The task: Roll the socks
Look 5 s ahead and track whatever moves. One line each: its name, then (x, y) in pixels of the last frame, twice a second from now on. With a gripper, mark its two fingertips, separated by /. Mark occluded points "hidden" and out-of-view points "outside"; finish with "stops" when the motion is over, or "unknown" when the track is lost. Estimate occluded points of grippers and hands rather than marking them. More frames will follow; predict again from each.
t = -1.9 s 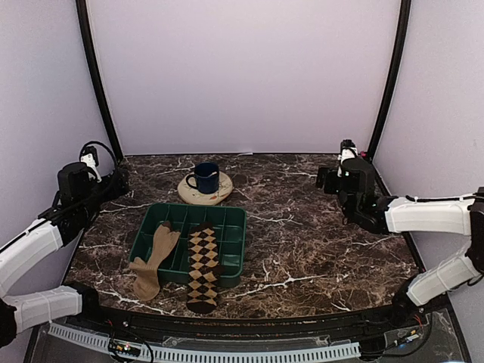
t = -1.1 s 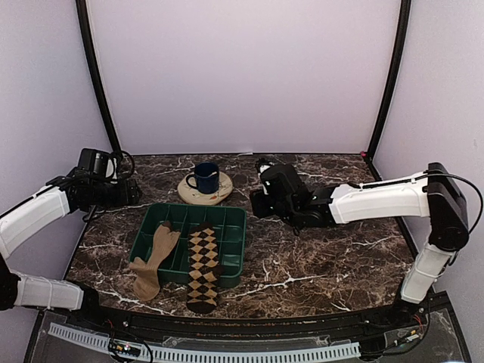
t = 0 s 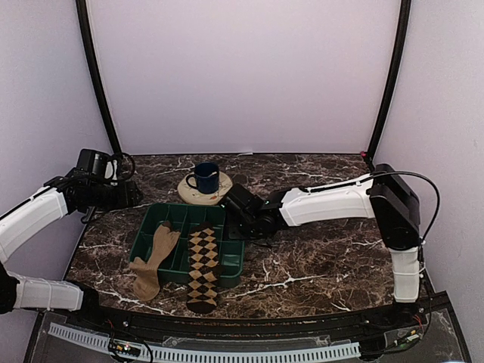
green divided tray: (190, 242) (191, 245) (227, 234) (264, 220) (284, 201) (284, 187) (283, 182) (281, 178) stops
tan sock: (154, 261) (154, 267) (191, 255) (230, 239) (252, 217) (254, 204) (254, 199) (254, 195) stops
brown argyle sock: (203, 268) (204, 269) (243, 258) (280, 243) (299, 223) (299, 205) (299, 199) (298, 194) stops
robot's left gripper: (124, 201)/(143, 196) (124, 200)/(143, 196) (125, 201)/(144, 196) (128, 202)/(147, 198) (139, 204)/(157, 202) (164, 208)/(182, 208) (200, 218)/(219, 223) (227, 218)/(247, 226) (235, 217)/(252, 220) (234, 223)/(250, 226) (232, 223)/(249, 224)
robot's right gripper: (234, 230)/(244, 230) (240, 229)/(243, 229) (279, 220)/(282, 220) (315, 209)/(318, 210) (330, 195)/(334, 196) (321, 174)/(326, 175) (317, 160)/(325, 160) (317, 155)/(332, 157) (321, 143)/(338, 146) (314, 133)/(333, 136) (312, 146)/(331, 148)

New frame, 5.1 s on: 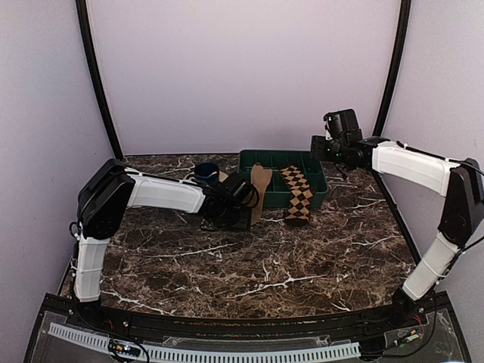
tan sock: (254, 195) (254, 195) (252, 195) (242, 201) (227, 211) (216, 231) (210, 238) (208, 241) (207, 242) (208, 242) (215, 249)
robot's left gripper: (233, 223)/(249, 223) (240, 221)/(245, 221) (234, 224)/(234, 224) (217, 224)/(217, 224) (190, 242)/(190, 242) (175, 269)/(176, 269) (163, 277)/(163, 277) (160, 277)/(160, 277) (158, 276)/(159, 276) stops
robot's right gripper: (311, 146)/(330, 148) (309, 148)/(329, 150) (308, 146)/(328, 148) (301, 151)/(322, 151) (290, 182)/(310, 182) (268, 203)/(287, 203) (244, 207)/(262, 207) (227, 219)/(245, 216) (231, 225)/(248, 223) (236, 226)/(239, 226) (251, 233)/(251, 233)

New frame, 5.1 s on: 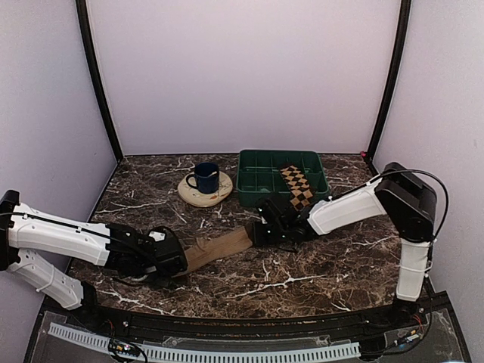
tan sock: (216, 250) (234, 247) (242, 247) (229, 251) (223, 253) (217, 253) stops
robot's left gripper: (159, 272)/(159, 272) (190, 256)/(190, 256) (193, 254)/(193, 254) (183, 253)/(195, 256) (174, 250)/(189, 252) (165, 248)/(178, 248) (162, 249)/(173, 249) (161, 250)/(171, 249) (160, 250)/(171, 249) (171, 243)/(179, 243) (202, 243)/(205, 243)
robot's right gripper: (255, 235)/(255, 235) (281, 240)/(281, 240) (288, 235)/(288, 235) (261, 225)/(261, 225) (237, 227)/(237, 227) (211, 234)/(211, 234) (194, 236)/(194, 236) (190, 245)/(190, 245) (182, 248)/(191, 245) (203, 245)/(211, 243) (222, 243)/(222, 242)

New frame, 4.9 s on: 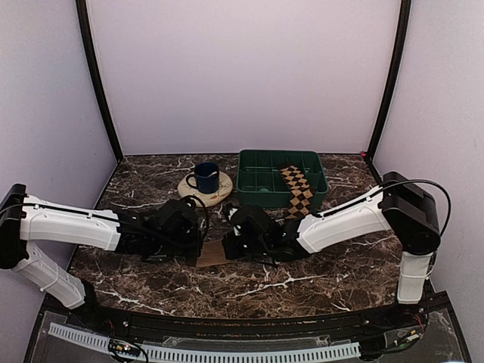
robot's left gripper: (199, 243)/(202, 243) (204, 245)/(205, 245) (200, 251)/(201, 251) (199, 246)/(199, 246) (206, 236)/(206, 236) (215, 234)/(216, 234) (213, 226)/(221, 226) (198, 221)/(209, 221) (202, 236)/(213, 239) (189, 243)/(199, 247) (185, 242)/(195, 245)
robot's right gripper: (223, 242)/(223, 242) (221, 245)/(221, 245) (228, 244)/(228, 244) (231, 244)/(231, 244) (231, 250)/(231, 250) (223, 262)/(223, 262) (220, 264)/(222, 263) (211, 253)/(222, 246) (237, 264)/(247, 249) (238, 275)/(244, 256) (236, 275)/(238, 256)

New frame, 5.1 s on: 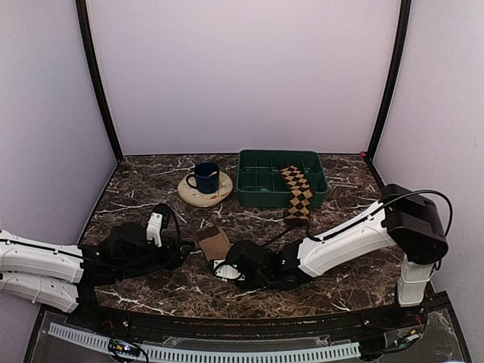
tan sock: (216, 250) (216, 250) (216, 250) (216, 250) (213, 255) (211, 259) (211, 259) (211, 256) (212, 257) stops
robot's left gripper: (183, 241)/(194, 244) (180, 239)/(190, 242) (179, 238)/(190, 241) (179, 238)/(190, 241) (178, 241)/(189, 244) (183, 249)/(192, 253) (187, 258)/(195, 264) (199, 264)/(206, 273) (206, 270)/(213, 280) (205, 265)/(212, 276) (212, 270)/(218, 280)
robot's right gripper: (236, 273)/(238, 255) (235, 272)/(234, 257) (232, 269)/(231, 262) (231, 266)/(231, 265) (223, 273)/(223, 273) (224, 278)/(224, 278) (224, 276)/(224, 275) (222, 272)/(222, 271) (223, 274)/(223, 274) stops

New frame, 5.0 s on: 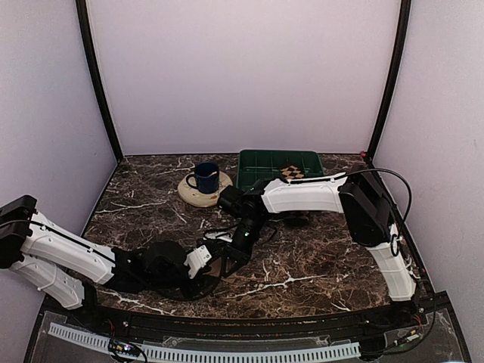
tan sock: (215, 259) (216, 260) (216, 261) (218, 262) (220, 263) (224, 263) (227, 263) (224, 260) (223, 259) stops
robot's left gripper: (211, 270)/(217, 280) (212, 271)/(216, 277) (215, 275)/(215, 275) (216, 280)/(216, 280) (215, 278)/(215, 279) (221, 278)/(221, 278) (223, 279)/(224, 280) (221, 279)/(222, 279) stops
robot's right gripper: (224, 275)/(224, 275) (224, 275)/(224, 275) (225, 273)/(225, 272) (229, 277)/(231, 273) (231, 263)/(234, 259) (242, 255)/(247, 249) (239, 265)/(244, 255) (226, 284)/(229, 269) (231, 290)/(231, 276) (228, 282)/(228, 271) (229, 279)/(228, 272)

